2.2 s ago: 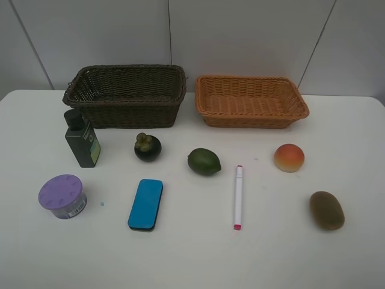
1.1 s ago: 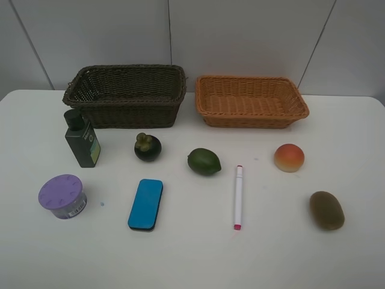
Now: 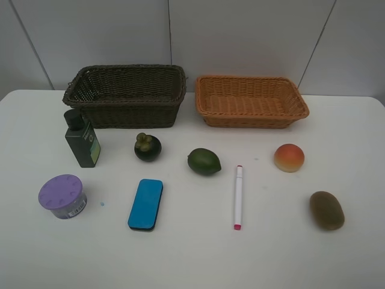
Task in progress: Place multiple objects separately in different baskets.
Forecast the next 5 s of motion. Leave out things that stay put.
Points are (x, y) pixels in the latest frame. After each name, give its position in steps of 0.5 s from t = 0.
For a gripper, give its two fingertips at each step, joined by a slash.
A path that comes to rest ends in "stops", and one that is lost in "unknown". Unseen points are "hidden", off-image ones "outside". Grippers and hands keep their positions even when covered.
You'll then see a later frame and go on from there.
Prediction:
black robot gripper: outside outside outside (381, 142)/(384, 143) (352, 164)/(384, 163) (334, 190)/(378, 188) (322, 205)/(364, 201) (310, 216)/(352, 212) (305, 218)/(346, 215) (306, 218)/(343, 215) (309, 218)/(340, 215)

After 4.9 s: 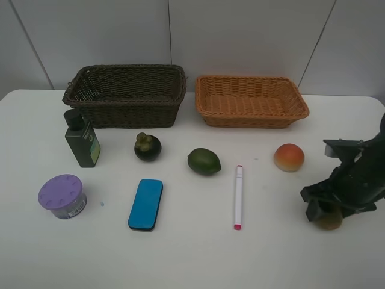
brown kiwi: (326, 211) (323, 197) (322, 86) (289, 89) (285, 96) (281, 98) (275, 93) (273, 91) stops
black robot gripper: (309, 219)/(340, 217) (307, 205)/(339, 203) (306, 94)/(337, 95) (277, 94)/(301, 95) (273, 101)/(297, 101) (270, 106)/(294, 105) (267, 103)/(297, 103) (277, 64)/(312, 67) (280, 114)/(318, 116) (277, 146)/(314, 149) (273, 157)/(309, 160)

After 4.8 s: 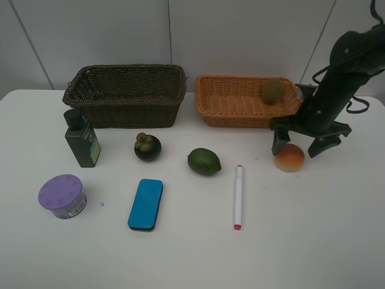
orange-red peach: (289, 158) (289, 158) (288, 158) (289, 155) (303, 96) (293, 75) (288, 88) (283, 101) (280, 109) (280, 109) hidden
black robot gripper: (274, 155)/(311, 157) (271, 160)/(307, 163) (275, 162)/(302, 164) (278, 159)/(303, 160) (291, 100)/(319, 102) (281, 79)/(307, 80) (274, 88)/(303, 89) (268, 97)/(298, 98) (266, 98)/(297, 99) (268, 75)/(303, 77) (253, 118)/(293, 122)

